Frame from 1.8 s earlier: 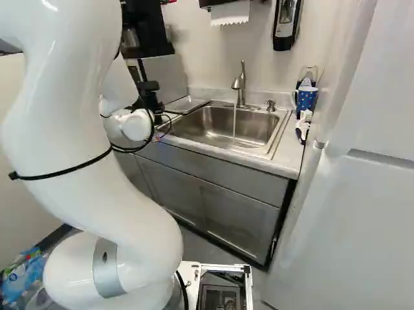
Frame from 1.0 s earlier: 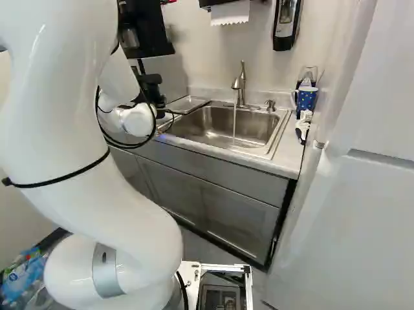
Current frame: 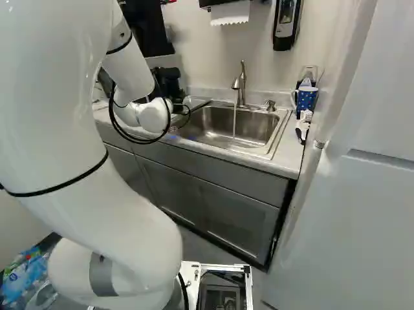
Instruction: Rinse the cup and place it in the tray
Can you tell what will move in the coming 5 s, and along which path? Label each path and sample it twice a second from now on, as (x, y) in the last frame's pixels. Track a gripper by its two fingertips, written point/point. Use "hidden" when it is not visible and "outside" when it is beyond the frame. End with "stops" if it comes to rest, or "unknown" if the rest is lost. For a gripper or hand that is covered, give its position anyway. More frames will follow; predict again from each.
black cup: (174, 98) (184, 98) (193, 99) (203, 104) (210, 107) (218, 109) (225, 112) (231, 114) stops
robot gripper: (166, 95)/(182, 94) (176, 95)/(192, 94) (186, 95)/(202, 95) (195, 100)/(212, 100) (202, 103)/(219, 103) (210, 105)/(226, 106) (217, 107)/(233, 108) (223, 109)/(240, 110) stops

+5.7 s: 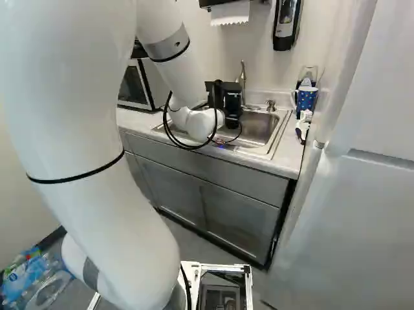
black cup: (232, 114) (232, 114) (232, 114) (232, 114) (232, 114) (232, 114) (232, 114) (228, 114) (221, 113) (214, 107) (206, 99)
robot gripper: (224, 109)/(240, 110) (224, 109)/(240, 110) (224, 109)/(240, 110) (224, 109)/(240, 110) (224, 109)/(240, 110) (224, 109)/(240, 110) (224, 109)/(240, 110) (220, 110)/(237, 110) (213, 109)/(230, 109) (206, 102)/(223, 102) (198, 95)/(216, 95)

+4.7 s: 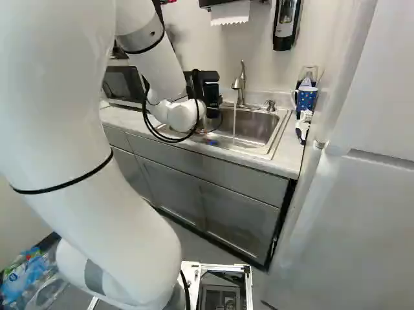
black cup: (211, 103) (204, 97) (200, 94) (199, 94) (199, 93) (200, 92) (200, 92) (199, 90) (198, 89) (197, 87) (196, 86)
robot gripper: (203, 99)/(220, 99) (196, 93)/(213, 93) (192, 89)/(209, 90) (193, 87)/(209, 92) (195, 85)/(208, 95) (197, 84)/(206, 97) (199, 83)/(205, 98) (201, 82)/(204, 98) (203, 81)/(201, 98) (203, 81)/(197, 97) (204, 82)/(195, 96)

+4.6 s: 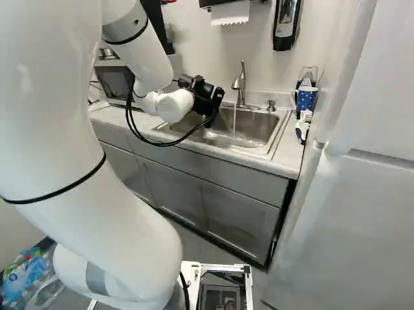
robot gripper: (203, 81)/(197, 96) (204, 82)/(194, 96) (204, 82)/(194, 96) (204, 82)/(196, 96) (203, 81)/(199, 97) (201, 81)/(202, 98) (200, 82)/(205, 98) (197, 84)/(207, 97) (195, 85)/(208, 95) (193, 87)/(208, 93) (192, 89)/(209, 91)

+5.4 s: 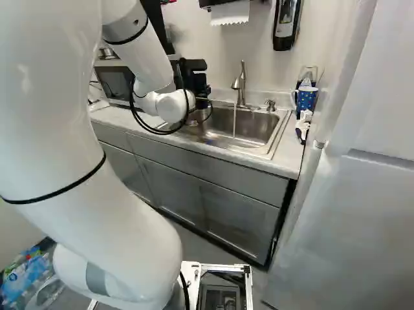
black cup: (200, 94) (199, 94) (195, 92) (191, 90) (188, 88) (187, 92) stops
robot gripper: (191, 90)/(208, 89) (191, 90)/(208, 88) (187, 88)/(204, 87) (182, 86)/(199, 85) (179, 85)/(195, 83) (179, 89)/(195, 88) (179, 92)/(195, 90) (179, 92)/(195, 91) (178, 93)/(195, 92) (177, 94)/(197, 92) (174, 94)/(200, 93)

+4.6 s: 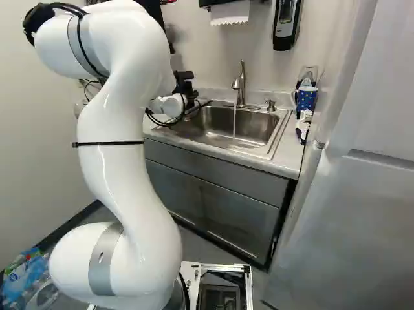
robot gripper: (177, 94)/(197, 92) (173, 94)/(201, 93) (173, 91)/(201, 90) (172, 88)/(201, 86) (172, 84)/(201, 83) (172, 80)/(201, 79) (174, 75)/(203, 75) (177, 70)/(206, 69) (180, 64)/(210, 63) (184, 57)/(214, 57) (189, 52)/(220, 52)

